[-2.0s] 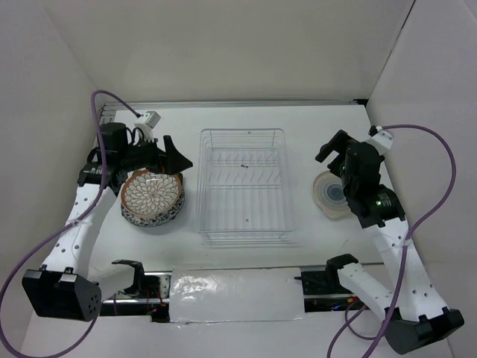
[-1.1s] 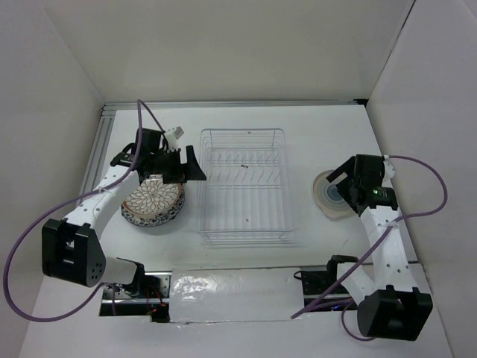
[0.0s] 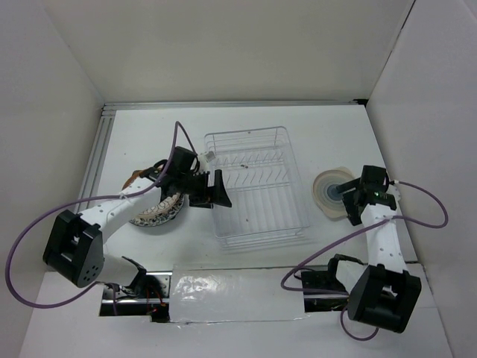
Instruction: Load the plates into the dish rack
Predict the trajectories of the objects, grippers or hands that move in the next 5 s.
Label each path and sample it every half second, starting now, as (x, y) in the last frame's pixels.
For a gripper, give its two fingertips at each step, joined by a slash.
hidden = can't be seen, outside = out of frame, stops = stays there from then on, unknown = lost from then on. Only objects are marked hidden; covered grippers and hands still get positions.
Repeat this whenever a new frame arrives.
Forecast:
beige plate with blue center: (335, 194) (335, 193) (335, 190) (335, 190) (336, 190) (337, 192) (340, 181) (346, 165) (336, 154) (319, 148) (305, 152)
robot's left gripper: (213, 207)/(230, 205) (210, 209)/(224, 207) (201, 209)/(216, 206) (198, 201)/(216, 198) (201, 180)/(222, 179) (235, 175)/(252, 179) (241, 178)/(258, 182) (250, 178)/(265, 181) (265, 179)/(278, 178) (276, 174)/(288, 169) (281, 170)/(291, 166)
robot's right gripper: (340, 194)/(349, 216) (334, 203)/(339, 218) (332, 209)/(333, 214) (333, 210)/(334, 213) (346, 205)/(346, 207) (348, 204)/(349, 207) (354, 193)/(355, 195) (363, 179)/(365, 182) (356, 168)/(357, 171) (343, 162)/(344, 164) (329, 165)/(330, 167)

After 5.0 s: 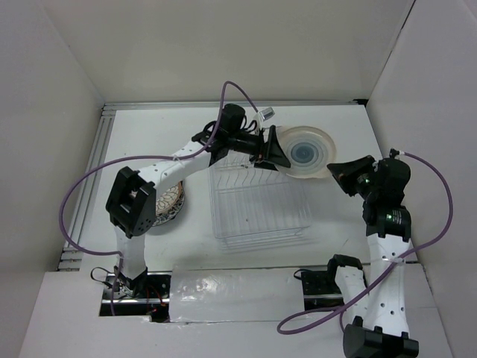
beige plate with blue center: (305, 152) (300, 145) (295, 146) (288, 149) (287, 150) (295, 152) (293, 146) (288, 142) (285, 143) (281, 145) (275, 147)
robot's left gripper: (281, 170)/(291, 166) (279, 163)/(282, 162) (274, 164)/(276, 162) (265, 165)/(267, 164) (261, 164)/(263, 162) (249, 161)/(259, 158) (191, 155)/(208, 150) (176, 155)/(193, 147) (173, 155)/(190, 147) (171, 156)/(187, 148) (166, 157)/(183, 149)
robot's right gripper: (329, 165)/(330, 167) (324, 161)/(325, 163) (315, 157)/(322, 167) (304, 154)/(309, 159) (299, 156)/(303, 157) (310, 157)/(315, 159) (304, 149)/(311, 150) (301, 143)/(308, 145) (297, 142)/(304, 143) (290, 143)/(297, 143) (282, 144)/(289, 144)

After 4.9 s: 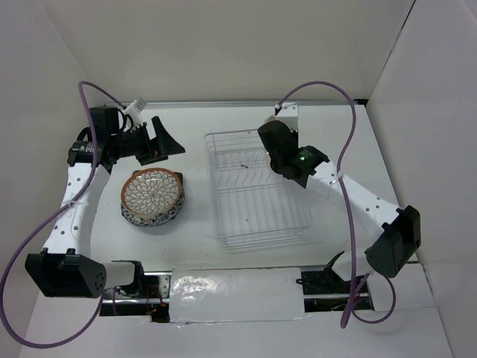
beige plate with blue center: (276, 145) (270, 151) (265, 156) (261, 159) stops
robot's left gripper: (168, 156)/(184, 149) (165, 158)/(181, 151) (164, 161)/(180, 154) (163, 163)/(180, 156) (163, 167)/(180, 159) (159, 167)/(176, 158) (150, 171)/(167, 159) (130, 202)/(143, 184) (121, 214)/(134, 193) (125, 213)/(135, 195) (137, 216)/(143, 202)
robot's right gripper: (283, 143)/(290, 143) (278, 148)/(284, 147) (275, 152)/(281, 152) (267, 155)/(281, 155) (264, 153)/(282, 153) (259, 139)/(286, 142) (256, 138)/(284, 141) (260, 145)/(287, 148) (257, 150)/(284, 152) (255, 151)/(281, 153) (255, 153)/(281, 155)

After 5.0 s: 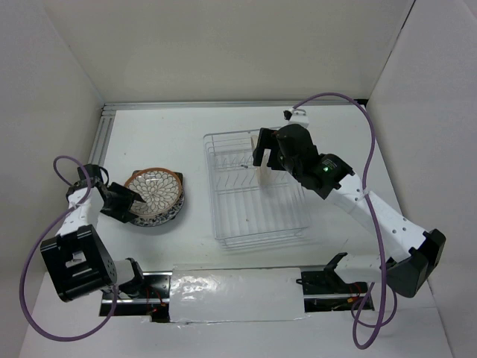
orange-rimmed petal-pattern plate: (151, 192) (151, 183) (147, 161) (173, 142) (188, 140) (216, 133) (301, 106) (302, 121) (290, 135) (286, 140) (285, 144)
robot's left gripper: (136, 216)/(143, 201) (141, 204)/(141, 204) (132, 182)/(132, 182) (151, 152)/(151, 152) (164, 151)/(164, 151) (165, 150)/(177, 145) (162, 147)/(177, 140) (161, 148)/(176, 140) stops
robot's right gripper: (255, 153)/(281, 155) (255, 153)/(281, 156) (251, 151)/(278, 154) (220, 139)/(242, 136) (207, 147)/(216, 146) (221, 144)/(224, 144) (318, 115)/(322, 116) (324, 133)/(327, 133) (306, 139)/(310, 139) (301, 144)/(305, 144) (302, 149)/(305, 149)

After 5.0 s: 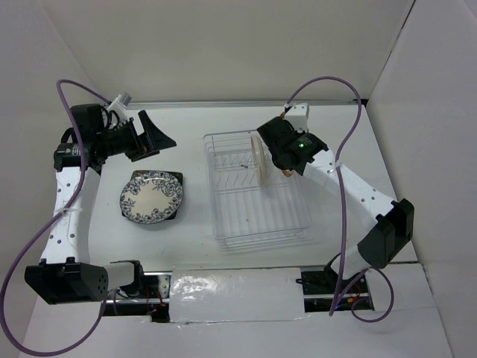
orange-rimmed petal-pattern plate: (285, 144) (285, 145) (288, 148) (283, 150) (278, 153) (277, 154) (276, 159) stops
robot's left gripper: (159, 150)/(175, 142) (159, 151)/(175, 143) (159, 151)/(175, 143) (159, 151)/(175, 143) (159, 151)/(175, 143) (159, 152)/(175, 144) (159, 152)/(175, 144) (159, 153)/(175, 145) (159, 154)/(175, 145) (160, 157)/(176, 148) (153, 175)/(170, 163)
robot's right gripper: (302, 149)/(305, 149) (301, 151)/(304, 151) (304, 152)/(307, 152) (299, 154)/(302, 154) (292, 157)/(295, 156) (290, 158)/(293, 158) (290, 161)/(293, 161) (279, 169)/(288, 168) (278, 169)/(288, 168) (281, 160)/(293, 159) (280, 145)/(298, 145)

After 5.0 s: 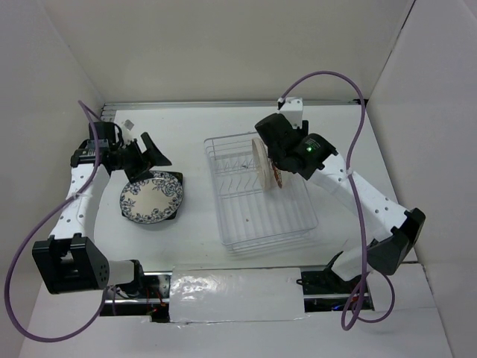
blue floral plate: (151, 197) (151, 197) (151, 197) (153, 194) (153, 189) (151, 185) (151, 182) (153, 179) (153, 168) (154, 155) (156, 150)
robot's left gripper: (153, 175)/(170, 163) (126, 209)/(140, 189) (127, 224)/(138, 202) (140, 222)/(145, 210) (141, 215)/(142, 212) (135, 202)/(136, 201) (134, 195)/(134, 193) (134, 193)/(134, 192) (133, 184)/(133, 183) (132, 175)/(133, 174) (131, 165)/(132, 165)
robot's right gripper: (279, 145)/(298, 145) (275, 147)/(297, 146) (274, 153)/(296, 153) (276, 156)/(298, 156) (275, 157)/(297, 156) (268, 154)/(290, 153) (223, 142)/(245, 138) (194, 163)/(215, 155) (179, 169)/(201, 161) (180, 159)/(203, 153) (180, 157)/(199, 152)

